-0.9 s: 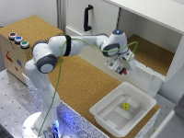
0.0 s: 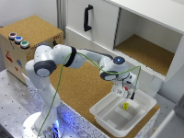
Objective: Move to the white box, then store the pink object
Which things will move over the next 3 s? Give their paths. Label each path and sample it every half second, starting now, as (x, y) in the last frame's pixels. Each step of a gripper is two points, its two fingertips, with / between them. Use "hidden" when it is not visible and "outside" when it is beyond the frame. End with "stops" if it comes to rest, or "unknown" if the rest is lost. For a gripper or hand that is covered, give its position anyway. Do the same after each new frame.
pinkish-red block: (126, 89) (125, 91) hidden (122, 102) stops
gripper: (129, 89)/(125, 87) (126, 91)/(122, 90) (125, 94)/(121, 93) (129, 96)/(119, 92) (129, 96)/(119, 92) (130, 91)/(120, 86) (121, 76)/(111, 71)

